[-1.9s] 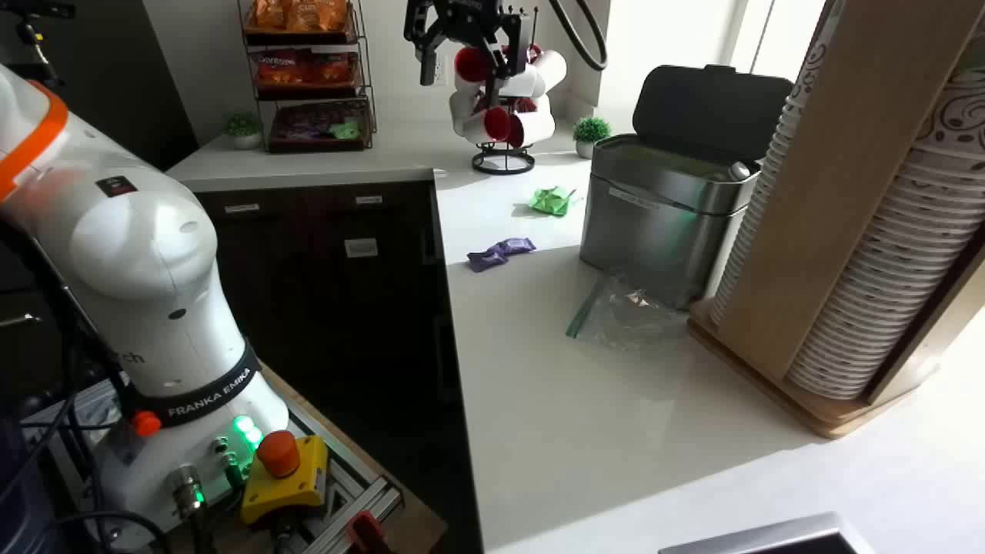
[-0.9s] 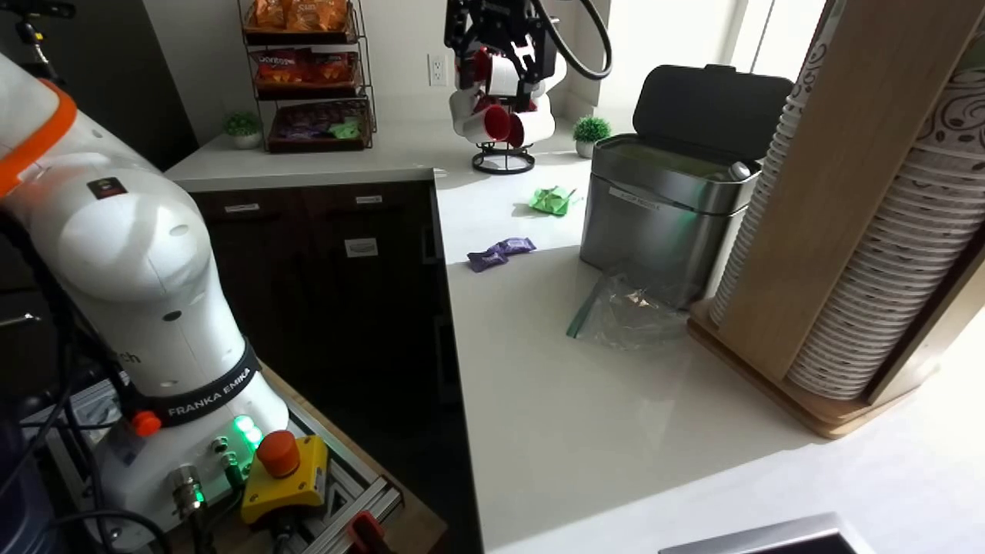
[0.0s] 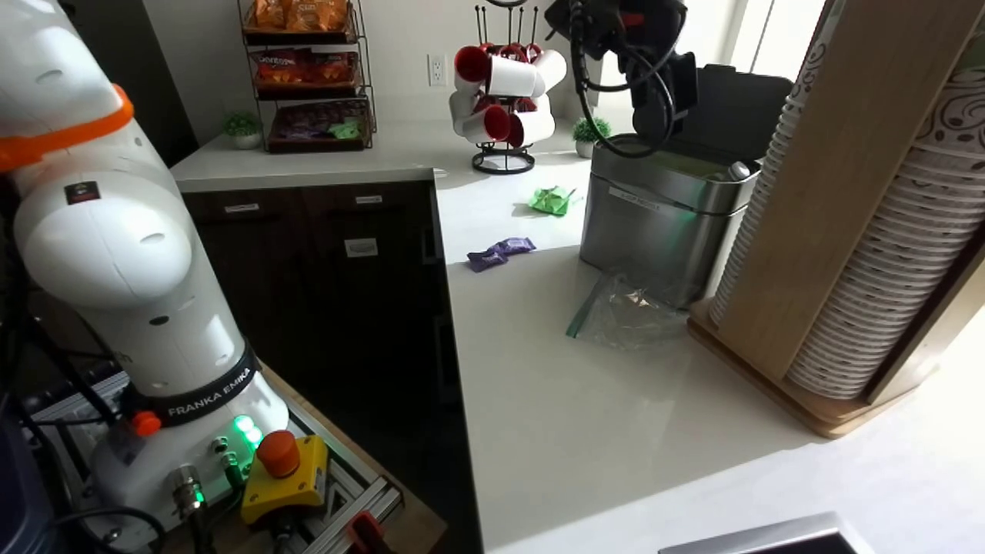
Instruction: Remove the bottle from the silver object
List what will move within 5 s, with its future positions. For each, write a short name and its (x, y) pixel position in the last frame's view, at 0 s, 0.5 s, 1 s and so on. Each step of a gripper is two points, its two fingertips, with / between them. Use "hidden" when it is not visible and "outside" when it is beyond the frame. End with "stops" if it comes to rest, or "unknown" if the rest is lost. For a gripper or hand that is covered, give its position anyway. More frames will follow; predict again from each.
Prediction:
gripper: (675, 135)/(642, 110) (707, 150)/(674, 125) (717, 153)/(679, 132) (723, 168)/(682, 150) (733, 173)/(692, 154) (733, 180)/(692, 161) (726, 186)/(690, 168) (720, 188)/(694, 175) (707, 182)/(705, 180) (704, 175)/(704, 175) (723, 174)/(705, 165)

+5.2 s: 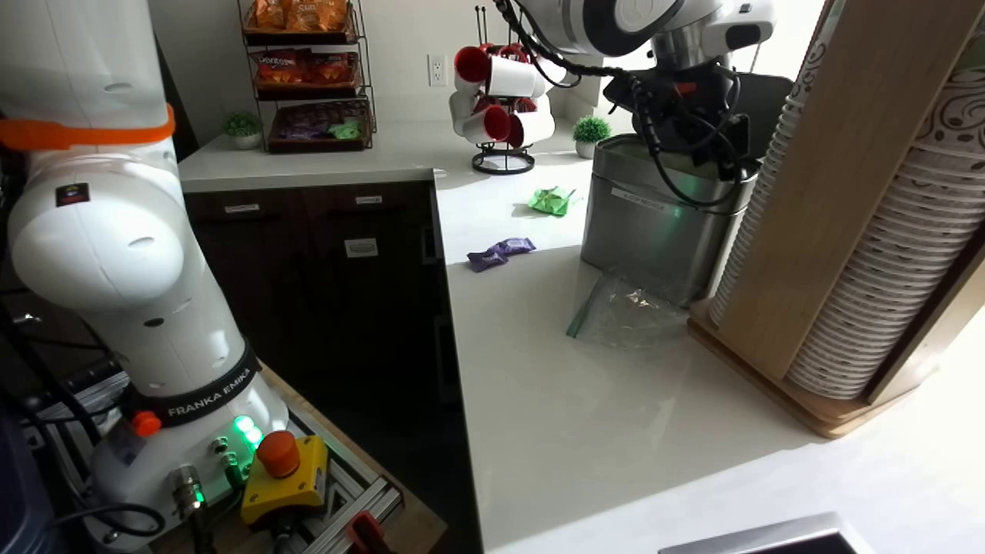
clear plastic water bottle: hidden hidden hidden hidden hidden (696, 194) (688, 174) (675, 136) (661, 98) (612, 95) (553, 141)
gripper: (727, 180)/(701, 166) (729, 195)/(694, 174) (729, 195)/(695, 175) (729, 201)/(694, 184) (723, 206)/(702, 197) (716, 207)/(708, 203) (714, 174)/(709, 171) (709, 114)/(704, 112) (693, 63)/(688, 62) (646, 57)/(642, 55) (580, 125)/(578, 121)

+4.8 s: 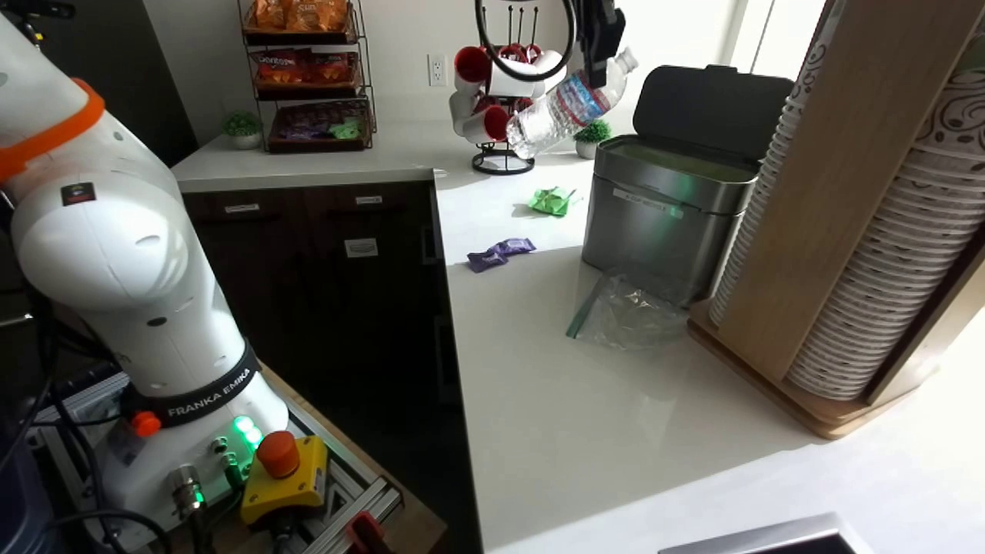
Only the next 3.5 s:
clear plastic water bottle: (568, 106) (530, 193) (522, 252) (519, 287) (516, 304) (514, 319) stops
gripper: (599, 87)/(596, 84) (559, 186)/(558, 181) (548, 249)/(548, 244) (548, 279)/(550, 270) (547, 289)/(555, 263) (556, 276)/(564, 245) (561, 243)/(558, 207) (539, 224)/(533, 183)

